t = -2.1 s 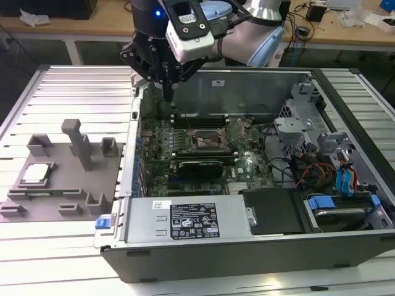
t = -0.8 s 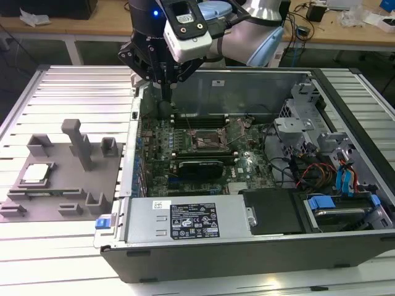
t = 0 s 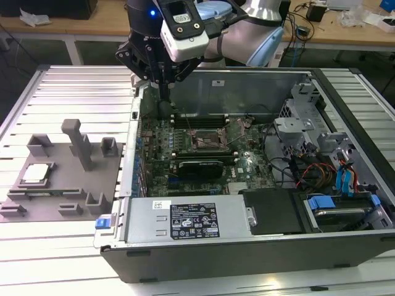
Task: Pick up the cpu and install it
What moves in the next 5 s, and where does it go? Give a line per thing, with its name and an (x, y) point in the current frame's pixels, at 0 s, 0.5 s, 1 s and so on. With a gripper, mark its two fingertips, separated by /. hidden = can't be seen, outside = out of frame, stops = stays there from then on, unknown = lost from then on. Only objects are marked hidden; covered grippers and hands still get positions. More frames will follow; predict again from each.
gripper: (165, 99)/(164, 99) (161, 99)/(161, 99) (159, 99)/(158, 99) (157, 99)/(157, 99) (154, 98)/(154, 98) (152, 98)/(152, 98) (149, 98)/(149, 98) (145, 98)/(145, 98) (142, 97)/(142, 97) (137, 97)/(137, 97) (133, 97)/(133, 97)

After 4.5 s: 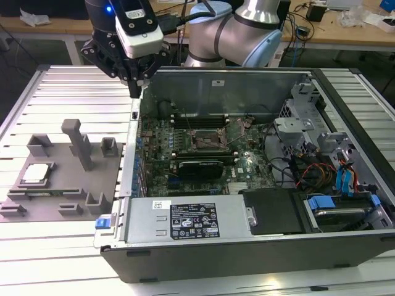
gripper: (137, 97)/(137, 97) (133, 97)/(133, 97) (130, 97)/(130, 97) (126, 96)/(126, 96) (121, 96)/(121, 96) (117, 96)/(117, 96) (114, 96)/(114, 96) (110, 95)/(110, 95) (106, 95)/(106, 95) (98, 94)/(97, 94) (93, 93)/(92, 93)

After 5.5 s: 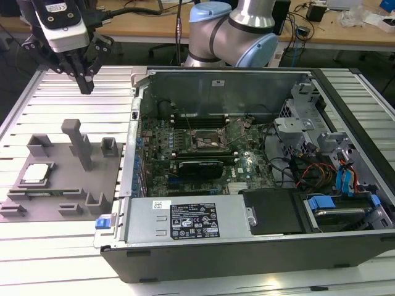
gripper: (89, 93)/(88, 93) (86, 92)/(86, 92) (84, 92)/(84, 92) (80, 92)/(80, 92) (76, 92)/(75, 92) (71, 94)/(70, 94) (65, 96)/(65, 96) (57, 98)/(57, 98) (51, 99)/(51, 99) (46, 99)/(46, 99) (40, 100)/(40, 100)

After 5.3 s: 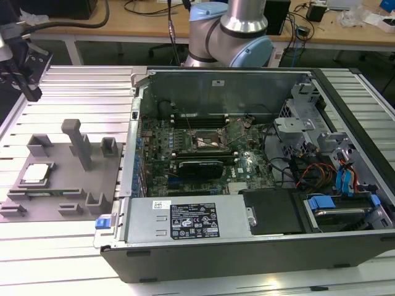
gripper: (37, 100)/(37, 100) (33, 101)/(32, 101) (29, 102)/(29, 102) (28, 106)/(28, 106) (28, 112)/(28, 112) (29, 117)/(29, 117) (29, 122)/(29, 122) (28, 127)/(28, 127) stops

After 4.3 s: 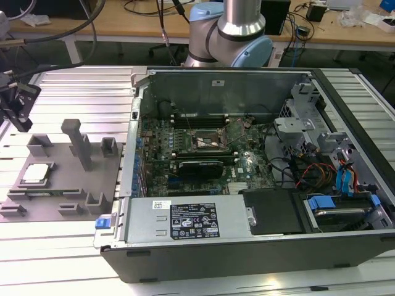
gripper: (27, 130)/(27, 130) (27, 130)/(27, 130) (28, 130)/(27, 130) (27, 133)/(26, 133) (27, 135)/(26, 135) (27, 136)/(26, 136) (26, 138)/(26, 138) (26, 139)/(26, 139) (26, 140)/(26, 140) (27, 143)/(27, 143) (28, 144)/(27, 144)

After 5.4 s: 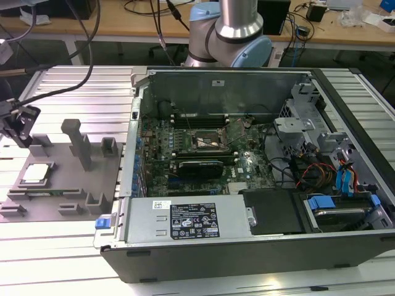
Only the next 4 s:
gripper: (28, 146)/(27, 146) (28, 149)/(27, 149) (28, 152)/(28, 152) (29, 153)/(28, 153) (29, 155)/(28, 155) (29, 157)/(28, 157) (29, 160)/(29, 160) (29, 165)/(29, 165) (31, 169)/(31, 169)

